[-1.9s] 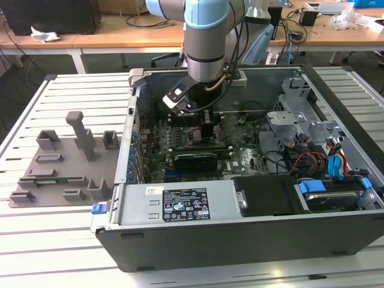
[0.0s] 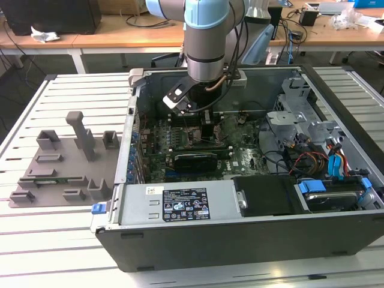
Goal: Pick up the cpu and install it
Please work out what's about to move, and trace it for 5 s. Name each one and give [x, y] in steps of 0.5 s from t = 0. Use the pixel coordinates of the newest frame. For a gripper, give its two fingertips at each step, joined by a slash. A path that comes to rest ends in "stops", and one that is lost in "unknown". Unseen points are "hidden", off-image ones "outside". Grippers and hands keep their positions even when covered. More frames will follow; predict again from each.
gripper: [205, 144]/[203, 133] [205, 144]/[203, 133] [205, 145]/[203, 132] [205, 143]/[203, 130] [206, 142]/[203, 128] [205, 139]/[204, 133] stops

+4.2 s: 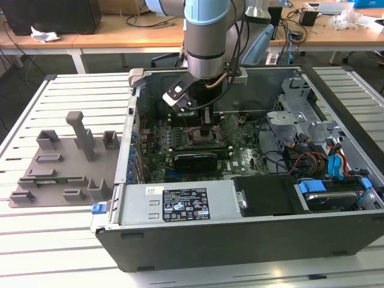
gripper: [204, 136]/[204, 136] [204, 137]/[204, 137] [204, 137]/[204, 137] [204, 137]/[204, 137] [204, 131]/[204, 131] [205, 125]/[204, 125] [205, 125]/[204, 125] [205, 125]/[205, 125] [205, 124]/[205, 124] [205, 120]/[205, 119] [210, 119]/[210, 119]

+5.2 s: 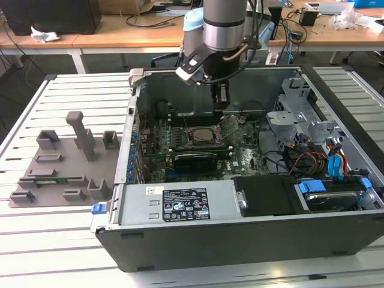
metal CPU socket load plate: [228, 127] [228, 127] [228, 127] [228, 127] [228, 127] [228, 127] [226, 126] [223, 126] [218, 129] [213, 131] [208, 133]
gripper: [217, 119]/[217, 119] [229, 118]/[229, 118] [237, 118]/[237, 118] [244, 119]/[243, 119] [245, 123]/[245, 123] [244, 123]/[244, 123] [240, 124]/[240, 124] [234, 124]/[234, 124] [228, 124]/[228, 124] [222, 125]/[222, 125] [221, 125]/[221, 125]

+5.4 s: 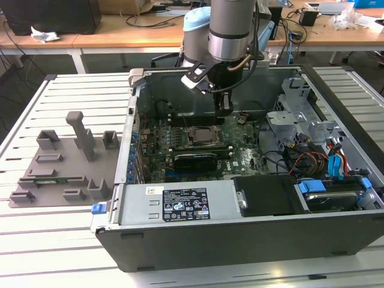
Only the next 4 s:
gripper: [219, 125]/[219, 125] [218, 125]/[218, 125] [213, 126]/[213, 126] [209, 128]/[209, 128] stops

